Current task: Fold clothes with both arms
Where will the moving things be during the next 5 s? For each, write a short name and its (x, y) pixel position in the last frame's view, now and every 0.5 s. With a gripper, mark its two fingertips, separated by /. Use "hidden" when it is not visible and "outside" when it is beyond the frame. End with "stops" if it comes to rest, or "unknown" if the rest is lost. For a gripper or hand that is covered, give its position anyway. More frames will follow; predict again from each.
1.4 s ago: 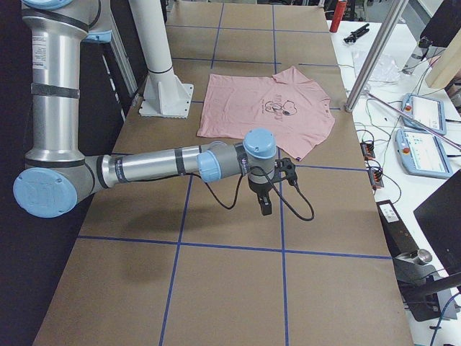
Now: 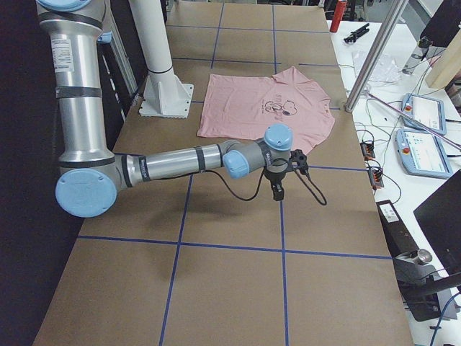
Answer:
robot's right gripper: (270, 177)/(276, 197) (296, 148)/(299, 164) (301, 148)/(302, 160) (300, 154)/(300, 164) (300, 157)/(300, 162) (301, 156)/(301, 156) (302, 153)/(302, 153) (302, 152)/(302, 162) (301, 154)/(301, 163) (301, 159)/(301, 160) (303, 146)/(303, 147)

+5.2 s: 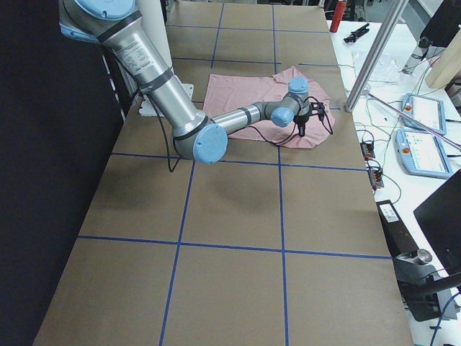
robot's left gripper: outside outside outside outside (271, 17)/(271, 20) (282, 55)/(284, 60) (290, 66)/(291, 71) (291, 68)/(292, 72) (293, 69)/(293, 69) (297, 72)/(297, 72) (290, 87)/(290, 87)
robot's right gripper: (302, 135)/(302, 136) (299, 125)/(299, 126) (303, 125)/(303, 125) (303, 116)/(303, 123) (290, 109)/(290, 125) (283, 115)/(282, 132) (281, 118)/(280, 135) (281, 118)/(280, 135) (281, 119)/(280, 136) (282, 122)/(281, 139) (282, 125)/(281, 141)

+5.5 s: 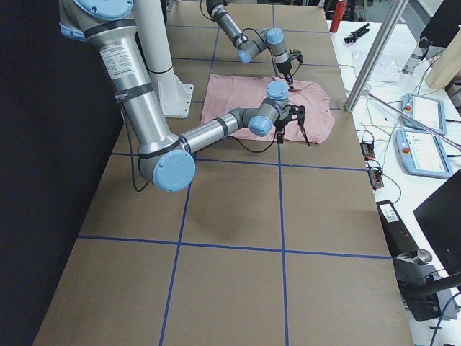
robot's left gripper: (292, 90)/(292, 90) (295, 89)/(295, 90) (277, 74)/(278, 76) (261, 67)/(263, 68) (258, 66)/(260, 68) stops
robot's right gripper: (282, 126)/(281, 142) (282, 126)/(281, 142) (268, 114)/(264, 130) (232, 114)/(225, 128) (213, 121)/(206, 132) (208, 124)/(200, 134) (206, 126)/(197, 136) (205, 128)/(196, 137) (203, 131)/(197, 137) (200, 133)/(200, 133) (201, 127)/(201, 127)

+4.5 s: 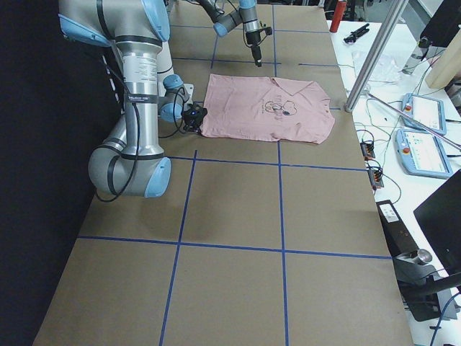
pink T-shirt: (267, 110) (267, 109) (267, 109) (267, 109) (267, 109) (265, 108) (263, 108) (264, 107) (269, 106) (273, 105) (277, 104)
robot's left gripper: (258, 66)/(260, 68) (255, 66)/(258, 68) (227, 72)/(231, 75) (218, 72)/(222, 77) (214, 74)/(217, 78) (211, 75)/(214, 78) (212, 74)/(212, 74) (195, 68)/(195, 69) (201, 63)/(201, 63) (237, 63)/(237, 63) (265, 53)/(266, 53)
robot's right gripper: (200, 133)/(200, 133) (201, 127)/(201, 127) (200, 125)/(200, 125) (201, 125)/(201, 125) (201, 125)/(201, 125) (201, 124)/(201, 125) (201, 124)/(201, 124) (194, 126)/(194, 126) (203, 118)/(203, 118) (245, 115)/(244, 115) (282, 116)/(282, 116)

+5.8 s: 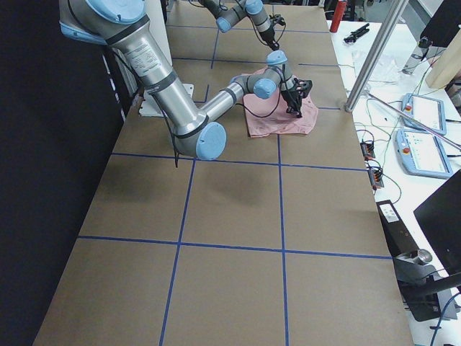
robot's left gripper: (277, 55)/(277, 55) (286, 64)/(286, 64) (287, 68)/(287, 68) (287, 69)/(287, 69) (287, 69)/(288, 70) (287, 69)/(289, 70) (285, 70)/(288, 72) (281, 71)/(284, 73) stops
robot's right gripper: (300, 117)/(299, 117) (305, 122)/(305, 122) (307, 125)/(307, 125) (309, 126)/(309, 126) (310, 126)/(310, 126) (311, 127)/(311, 128) (315, 121)/(312, 129) (290, 116)/(284, 130) (269, 122)/(262, 132) (261, 129)/(255, 139) (259, 132)/(254, 140)

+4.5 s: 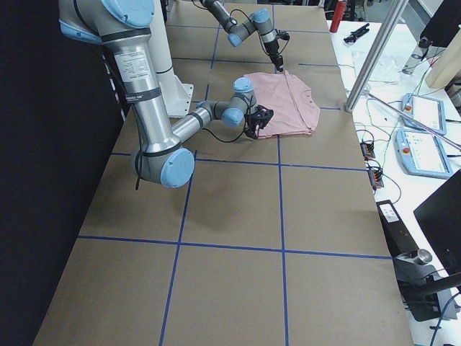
pink T-shirt: (282, 104) (282, 104) (281, 104) (272, 109) (263, 114) (250, 118) (237, 121) (226, 123) (226, 123) (229, 122) (241, 117)
robot's left gripper: (279, 71)/(282, 73) (279, 71)/(282, 73) (279, 71)/(282, 73) (279, 71)/(282, 73) (270, 73)/(273, 74) (248, 71)/(253, 73) (228, 78)/(233, 83) (226, 83)/(229, 87) (228, 84)/(230, 88) (232, 84)/(232, 84) (253, 76)/(253, 76)
robot's right gripper: (261, 129)/(255, 139) (259, 132)/(254, 140) (256, 134)/(256, 135) (252, 132)/(252, 132) (215, 123)/(214, 123) (178, 115)/(178, 115) (200, 109)/(192, 119) (222, 107)/(210, 120) (223, 108)/(211, 121) stops

